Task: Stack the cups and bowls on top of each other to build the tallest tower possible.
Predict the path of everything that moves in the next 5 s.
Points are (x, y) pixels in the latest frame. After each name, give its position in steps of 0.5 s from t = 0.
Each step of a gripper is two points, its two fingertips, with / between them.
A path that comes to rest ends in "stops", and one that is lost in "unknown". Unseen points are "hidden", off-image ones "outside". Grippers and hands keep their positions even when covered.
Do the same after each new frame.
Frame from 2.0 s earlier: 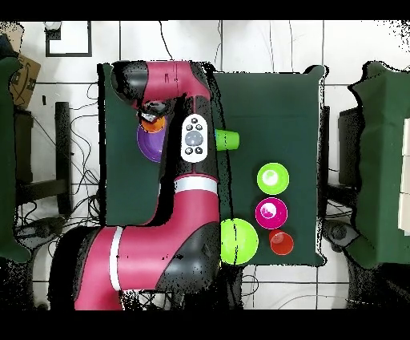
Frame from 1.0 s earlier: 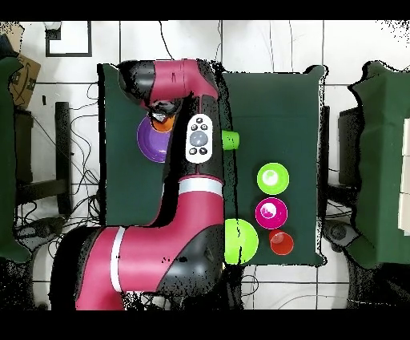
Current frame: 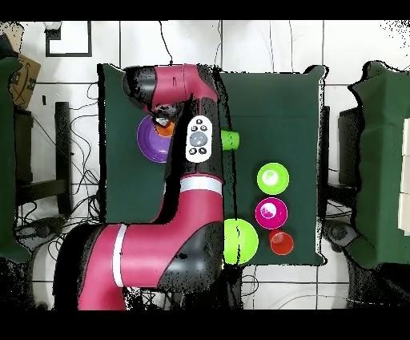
orange cup: (166, 126) (167, 135) (167, 148) (165, 141) (166, 138) (163, 138) (160, 142) (155, 147) stops
gripper: (175, 119)/(175, 119) (176, 129)/(176, 129) (177, 143)/(177, 143) (173, 137)/(173, 137) (175, 130)/(175, 130) (171, 131)/(171, 131) (166, 134)/(166, 134) (161, 143)/(165, 138) (157, 146)/(164, 136) (156, 146)/(163, 136) (155, 144)/(161, 134)

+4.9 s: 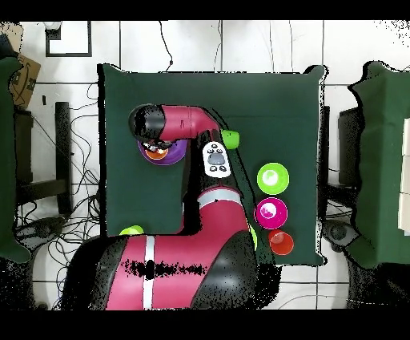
orange cup: (157, 148) (155, 144) (155, 143) (155, 143) (154, 142) (161, 141) (160, 140) (160, 139) hidden hidden hidden
gripper: (155, 145)/(161, 135) (154, 137)/(160, 127) (152, 134)/(158, 123) (151, 139)/(156, 128) (162, 137)/(166, 126) (170, 138)/(174, 127) (167, 137)/(171, 126) (156, 137)/(161, 126) (149, 131)/(154, 120) (138, 122)/(144, 110) (143, 102)/(148, 89)

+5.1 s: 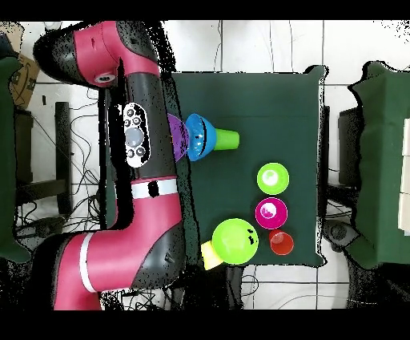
gripper: (148, 96)/(152, 82) (160, 84)/(164, 70) (185, 75)/(188, 60) (187, 67)/(189, 51) (192, 69)/(194, 54) (206, 62)/(209, 47) (202, 70)/(207, 56) (195, 80)/(200, 67) (186, 75)/(191, 62) (187, 72)/(191, 58) (185, 73)/(189, 59)

